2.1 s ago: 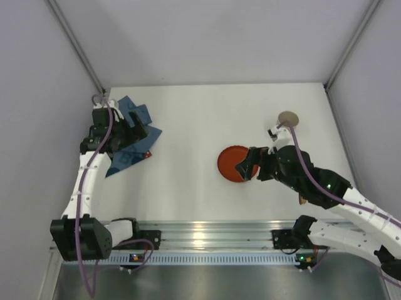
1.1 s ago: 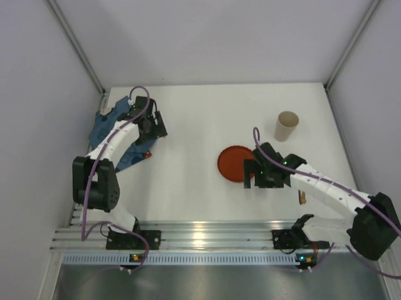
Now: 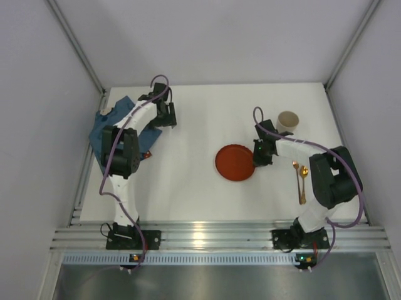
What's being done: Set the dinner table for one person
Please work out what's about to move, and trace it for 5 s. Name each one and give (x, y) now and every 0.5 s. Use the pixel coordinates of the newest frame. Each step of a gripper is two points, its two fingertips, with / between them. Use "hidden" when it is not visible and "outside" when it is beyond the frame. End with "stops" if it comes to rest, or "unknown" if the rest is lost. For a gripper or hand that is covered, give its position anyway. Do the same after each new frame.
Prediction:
blue letter-print placemat: (123, 135) (123, 135) (129, 134) (157, 136) (214, 141) (215, 142) (215, 142) (215, 142) (215, 142) (213, 140) (210, 127)
red round plate: (236, 163) (258, 169) (267, 167) (272, 166) (273, 175) stops
robot's left gripper: (156, 130)/(171, 127) (153, 131)/(164, 130) (156, 130)/(156, 130) (207, 127)/(207, 127) (216, 150)/(223, 154) (197, 141)/(214, 143) (156, 171)/(170, 165) (169, 170)/(180, 163) (176, 165)/(183, 160) (183, 161)/(183, 161) (156, 129)/(156, 129)
robot's right gripper: (255, 165)/(256, 165) (283, 171)/(283, 171) (289, 170)/(289, 170) (293, 168)/(294, 168) (285, 169)/(307, 179) (266, 161)/(286, 170) (230, 161)/(247, 169) (230, 171)/(245, 178) (232, 173)/(238, 175) (233, 174)/(233, 174) (268, 116)/(268, 116)

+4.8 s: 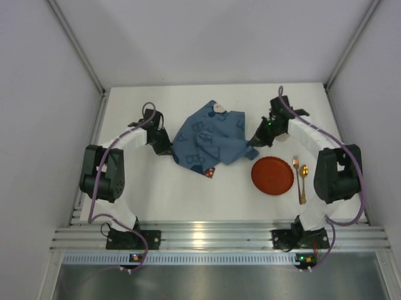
blue letter-print placemat: (212, 139) (207, 103) (207, 103) (202, 143) (205, 147) (205, 148) (204, 148) (199, 147) (188, 145) stops
robot's left gripper: (173, 153)/(173, 153) (145, 82)/(145, 82) (151, 71)/(151, 71) (145, 154)/(145, 154) (122, 163)/(144, 154) (135, 159)/(153, 152) (141, 139)/(155, 133) (145, 126)/(145, 126) (114, 123)/(129, 113) (124, 143)/(140, 133) (161, 148)/(179, 142)
robot's right gripper: (248, 146)/(248, 146) (269, 80)/(269, 80) (259, 69)/(260, 69) (252, 164)/(252, 164) (255, 176)/(267, 182) (256, 167)/(267, 171) (260, 173)/(271, 178) (256, 169)/(267, 173) (253, 168)/(264, 172) (259, 167)/(270, 171) (282, 186)/(291, 193)

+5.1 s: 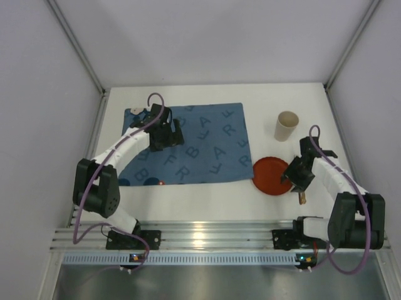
blue letter-print placemat: (185, 145) (185, 145) (185, 145) (185, 145) (185, 145) (185, 145) (185, 145) (185, 145) (187, 146) (194, 150) (205, 155)
red round plate: (273, 176) (273, 175) (279, 146) (219, 135) (185, 134) (181, 144) (180, 144) (180, 144) (182, 145) (191, 149) (202, 155)
robot's left gripper: (162, 149)/(182, 143) (159, 154)/(179, 149) (171, 157)/(190, 155) (156, 143)/(178, 137) (133, 159)/(156, 150) (130, 166)/(153, 156) (145, 163)/(166, 154) (157, 165)/(177, 159) (154, 164)/(175, 157) (156, 163)/(177, 157) (160, 161)/(180, 155)
robot's right gripper: (283, 183)/(292, 190) (289, 186)/(290, 186) (307, 159)/(308, 159) (240, 139)/(240, 139) (199, 134)/(199, 134) (188, 140)/(202, 144) (236, 142)/(252, 148) (251, 175)/(265, 181) (247, 170)/(247, 170) (263, 176)/(263, 176) (275, 183)/(275, 183)

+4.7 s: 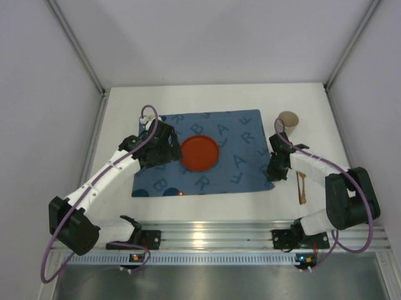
beige cup: (286, 126) (286, 126) (286, 126) (286, 126) (281, 124) (256, 112) (253, 121) stops
robot's left gripper: (158, 163)/(179, 157) (160, 161)/(181, 156) (161, 160)/(182, 155) (163, 158)/(184, 154) (161, 154)/(182, 150) (161, 154)/(183, 151) (161, 154)/(182, 151) (161, 153)/(182, 150) (162, 160)/(182, 158) stops
robot's right gripper: (271, 179)/(271, 179) (269, 180)/(284, 185) (283, 116)/(303, 125) (295, 123)/(311, 133) (296, 129)/(296, 130) (268, 111)/(268, 111) (260, 123)/(261, 124) (256, 116)/(273, 120) (290, 155)/(307, 164) (298, 181)/(308, 189) (304, 185)/(309, 190)

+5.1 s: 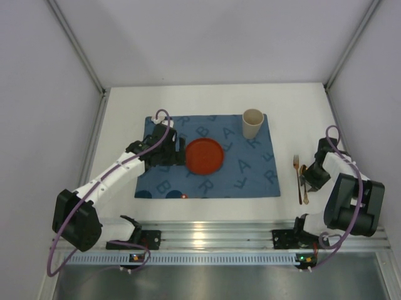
gold spoon: (305, 184) (305, 184) (307, 183) (310, 156) (269, 145) (225, 138) (229, 151) (238, 160) stops
robot's left gripper: (163, 161)/(184, 161) (163, 161)/(184, 161) (161, 163)/(182, 163) (162, 161)/(182, 161) (162, 153)/(183, 152) (146, 149)/(169, 146) (144, 157)/(166, 153) (146, 159)/(168, 154) (146, 160)/(167, 154) (150, 165)/(171, 159) (154, 166)/(175, 162)
robot's right gripper: (304, 186)/(309, 190) (304, 185)/(307, 187) (305, 185)/(305, 185) (309, 162)/(309, 162) (272, 140)/(272, 140) (226, 139)/(227, 140) (232, 157)/(232, 157) (239, 165)/(240, 165) (235, 161)/(246, 160) (265, 151)/(279, 153) (290, 171)/(300, 176)

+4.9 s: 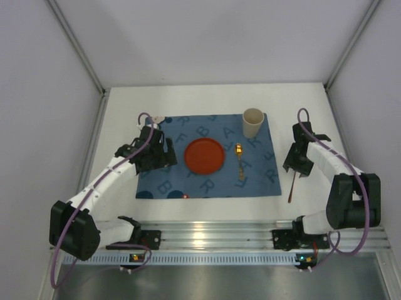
copper fork: (294, 179) (294, 179) (292, 177) (283, 139) (277, 147) (276, 148) (273, 146) (225, 139) (175, 141) (170, 156) (170, 162)
robot's left gripper: (154, 167)/(175, 162) (152, 165)/(173, 161) (155, 161)/(176, 156) (210, 144)/(229, 146) (249, 141)/(266, 146) (263, 154)/(277, 159) (274, 156)/(274, 156) (237, 154)/(237, 154) (176, 152)/(176, 152) (172, 164)/(172, 164) (169, 169)/(173, 168)
robot's right gripper: (289, 171)/(300, 176) (293, 169)/(300, 173) (296, 169)/(296, 169) (289, 130)/(289, 130) (282, 137)/(282, 137) (281, 137)/(281, 138) (279, 133)/(279, 133) (267, 127)/(287, 136) (264, 138)/(283, 146) (263, 145)/(282, 151) (264, 147)/(283, 154)

